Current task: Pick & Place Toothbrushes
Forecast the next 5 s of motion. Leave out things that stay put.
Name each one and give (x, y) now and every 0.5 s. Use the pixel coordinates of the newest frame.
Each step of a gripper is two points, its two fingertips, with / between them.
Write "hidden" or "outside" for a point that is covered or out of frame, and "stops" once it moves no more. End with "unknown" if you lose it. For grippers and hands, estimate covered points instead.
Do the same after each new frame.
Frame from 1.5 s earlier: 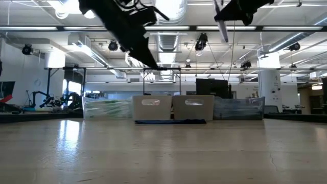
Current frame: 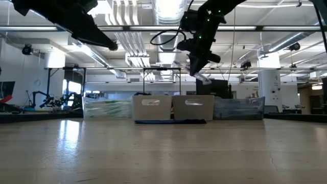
toothbrush in white wrapper: (192, 73) (193, 84) (194, 94) hidden hidden hidden hidden hidden hidden hidden hidden
robot's left gripper: (113, 46)/(112, 45) (114, 44)/(113, 41) (114, 44)/(113, 41) (114, 44)/(113, 41) (114, 44)/(113, 41) (114, 44)/(113, 41) (117, 37)/(114, 33) (109, 11)/(98, 4) (91, 24)/(80, 20) (82, 36)/(72, 33) (80, 43)/(70, 42)
robot's right gripper: (192, 75)/(193, 75) (192, 84)/(193, 84) (192, 97)/(193, 97) (192, 110)/(193, 110) (187, 107)/(191, 107) (183, 88)/(190, 89) (173, 67)/(174, 68) (166, 30)/(166, 31) (204, 14)/(204, 14) (220, 38)/(220, 38) (230, 47)/(230, 47)

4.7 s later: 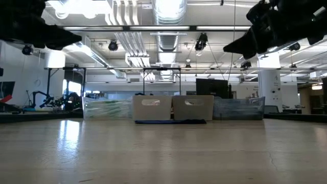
robot's left gripper: (83, 45)/(74, 44) (80, 43)/(70, 43) (80, 42)/(70, 41) (76, 57)/(65, 58) (75, 59)/(64, 60) (76, 59)/(64, 60) (82, 35)/(73, 28) (84, 53)/(75, 47) (84, 55)/(75, 49) (84, 53)/(76, 47) (84, 52)/(76, 46)
robot's right gripper: (223, 48)/(223, 49) (238, 44)/(238, 44) (247, 42)/(247, 42) (246, 59)/(246, 59) stops

